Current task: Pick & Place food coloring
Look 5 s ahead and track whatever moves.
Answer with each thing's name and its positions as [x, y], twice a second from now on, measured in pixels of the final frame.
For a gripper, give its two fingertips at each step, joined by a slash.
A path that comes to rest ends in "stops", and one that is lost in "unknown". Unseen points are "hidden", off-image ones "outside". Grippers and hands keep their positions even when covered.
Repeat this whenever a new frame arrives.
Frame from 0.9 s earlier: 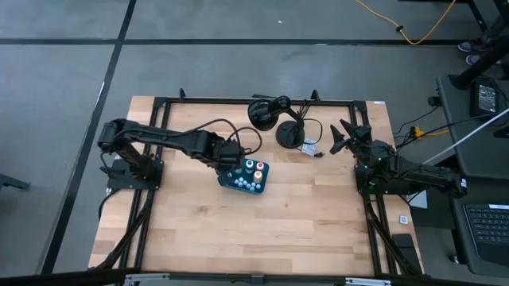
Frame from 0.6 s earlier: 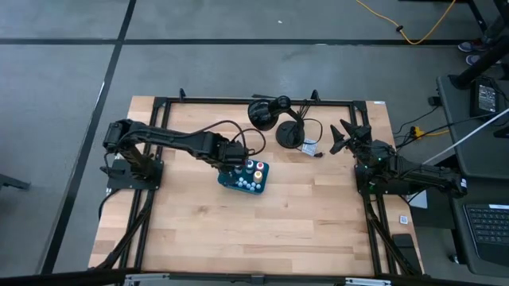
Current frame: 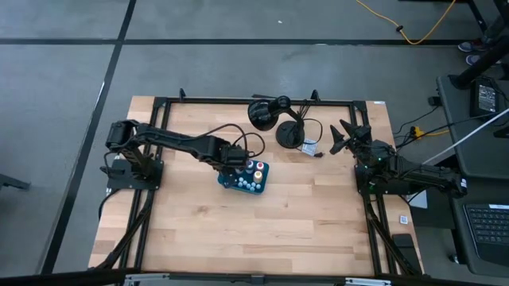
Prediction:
robot's left gripper: [228, 164]/[230, 169] [226, 162]/[230, 171] [226, 161]/[231, 173] [223, 161]/[228, 173] [217, 149]/[222, 162] [200, 130]/[209, 142] [198, 128]/[206, 139] [199, 131]/[206, 143] [197, 131]/[204, 143] [195, 131]/[202, 143] [200, 138]/[204, 152]

